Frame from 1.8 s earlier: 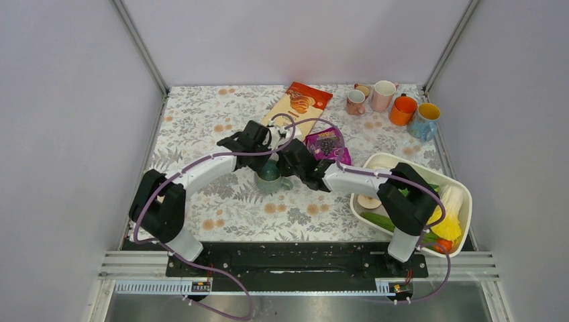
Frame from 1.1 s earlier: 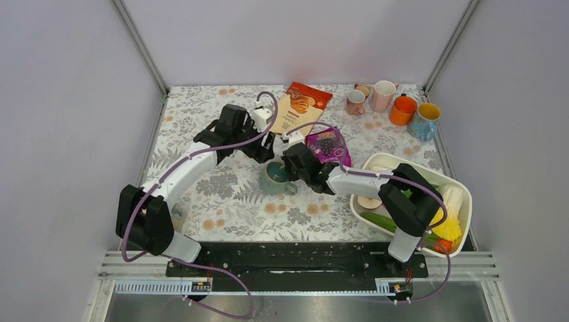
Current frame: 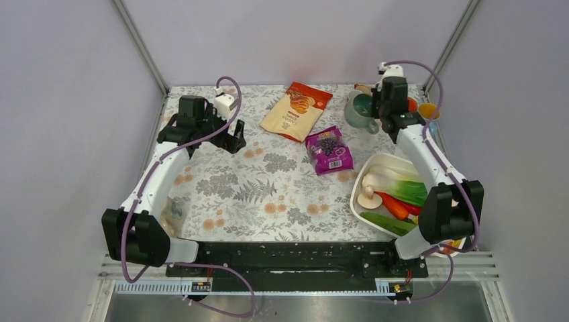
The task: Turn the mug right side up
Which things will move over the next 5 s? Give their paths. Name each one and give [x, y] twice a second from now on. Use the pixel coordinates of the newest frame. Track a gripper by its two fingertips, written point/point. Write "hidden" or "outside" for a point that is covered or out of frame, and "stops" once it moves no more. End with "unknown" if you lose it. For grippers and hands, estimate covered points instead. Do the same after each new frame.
green mug: [361, 110] [375, 120] [379, 120] [378, 116] [378, 116] [378, 116] [378, 116] [378, 116] [378, 116] [378, 116] hidden
cream patterned mug: [165, 210] [165, 210] [165, 210] [165, 210] [165, 210] [165, 210] [165, 210] [166, 209] [173, 206] [195, 193] [210, 185]
robot's left gripper: [226, 131]/[245, 143] [221, 136]/[240, 146] [218, 133]/[237, 142] [218, 132]/[237, 142] [218, 133]/[236, 143] [207, 134]/[227, 146] [144, 162]/[170, 171] [110, 202]/[130, 204] [127, 227]/[143, 228] [160, 206]/[173, 211] [182, 187]/[196, 196]
robot's right gripper: [376, 105]/[377, 105] [396, 117]/[396, 117] [393, 111]/[393, 111] [391, 108]/[391, 108] [387, 112]/[392, 112] [382, 105]/[405, 102] [355, 93]/[380, 86] [340, 105]/[364, 96] [341, 101]/[365, 92] [338, 106]/[362, 96] [335, 118]/[358, 108]

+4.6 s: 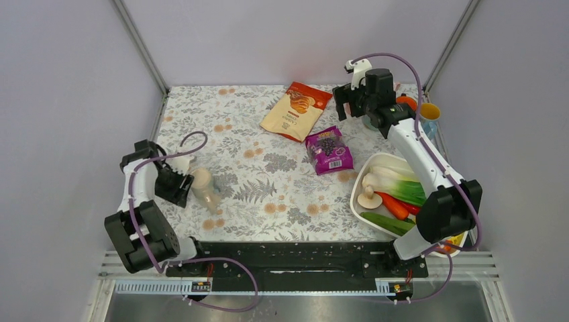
cream patterned mug: [205, 187] [212, 185] hidden [214, 181] [205, 185] [224, 172] [244, 170] [255, 170] [261, 166] [276, 164] [309, 140]
robot's left gripper: [173, 200]/[185, 206] [171, 178]/[187, 189] [228, 165]/[228, 192] [228, 189]/[217, 211] [226, 189]/[223, 195] [228, 170]/[228, 174] [236, 158]/[238, 161] [248, 157]/[250, 159] [250, 154]/[252, 156] [236, 138]/[250, 152] [219, 137]/[236, 147]
robot's right gripper: [337, 108]/[361, 99] [333, 120]/[356, 111] [332, 124]/[354, 113] [330, 127]/[352, 115] [329, 127]/[350, 116] [325, 128]/[345, 118] [292, 147]/[308, 138] [266, 167]/[278, 157] [267, 162]/[267, 162] [286, 163]/[286, 163] [315, 139]/[315, 139]

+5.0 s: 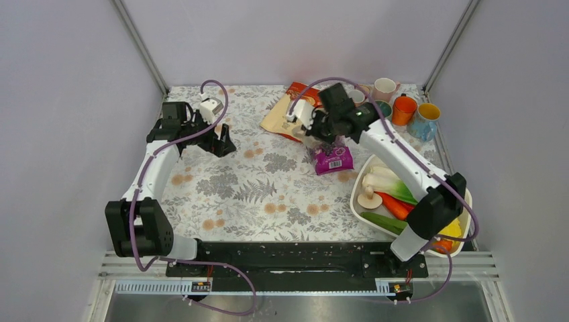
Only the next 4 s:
cream patterned mug: [312, 138] [394, 121] [402, 128] [404, 130] [407, 133] [408, 132] [410, 130] stops
robot's left gripper: [219, 137]/[236, 148] [217, 141]/[234, 150] [215, 142]/[232, 151] [212, 141]/[229, 150] [212, 141]/[229, 150] [212, 141]/[230, 149] [215, 146]/[235, 152] [209, 148]/[231, 151] unknown
robot's right gripper: [317, 136]/[317, 136] [393, 118]/[393, 118] [405, 128]/[405, 128] [407, 128]/[407, 128] [406, 134]/[409, 129] [406, 129]/[419, 107] [392, 108]/[422, 95] [382, 163]/[406, 169] unknown

